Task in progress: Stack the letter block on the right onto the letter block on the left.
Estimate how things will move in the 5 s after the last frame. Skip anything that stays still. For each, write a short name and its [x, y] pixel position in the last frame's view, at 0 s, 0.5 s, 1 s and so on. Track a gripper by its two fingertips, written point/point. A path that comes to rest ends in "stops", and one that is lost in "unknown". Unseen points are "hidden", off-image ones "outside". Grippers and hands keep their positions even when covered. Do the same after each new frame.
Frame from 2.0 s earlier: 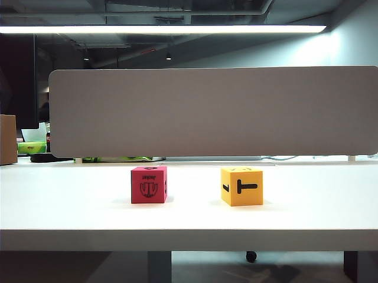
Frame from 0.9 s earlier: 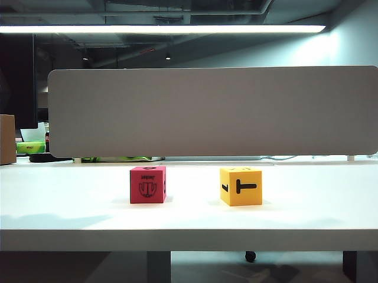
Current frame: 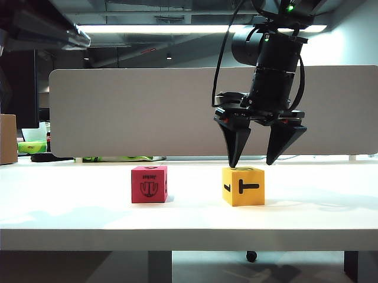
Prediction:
yellow letter block: [243, 187] [236, 187] [227, 188] [227, 188] [226, 188] [221, 189] [216, 171] [173, 107] [156, 136] [157, 144] [157, 146]
robot's left gripper: [88, 48]/[89, 47] [68, 47]/[69, 46] [33, 29]/[34, 28] [46, 19]/[46, 18] [46, 31]/[46, 30] [46, 31]/[46, 30] [46, 31]/[46, 30] [35, 33]/[35, 33] [31, 18]/[31, 17] [31, 15]/[31, 15] [31, 15]/[31, 14]
robot's right gripper: [238, 171]/[275, 166] [227, 167]/[268, 169] [206, 127]/[245, 132] [218, 159]/[252, 154] [220, 178]/[253, 171] [215, 182]/[237, 180] [210, 163]/[232, 163] [165, 98]/[192, 106] [143, 130]/[172, 139] [148, 134]/[178, 142] [143, 133]/[181, 143]

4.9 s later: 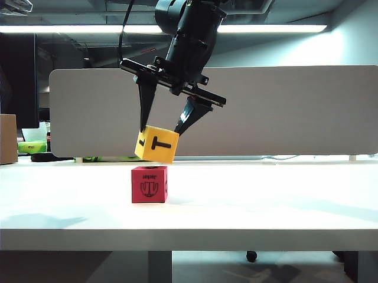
yellow letter block: [157, 144] [154, 151] stops
robot's left gripper: [31, 15]/[31, 14] [31, 15]/[31, 14] [33, 10]/[33, 9] [27, 8]/[28, 7] outside outside outside outside outside outside outside
robot's right gripper: [145, 134]/[179, 142] [140, 131]/[181, 142] [134, 60]/[136, 61] outside outside outside outside outside outside outside outside

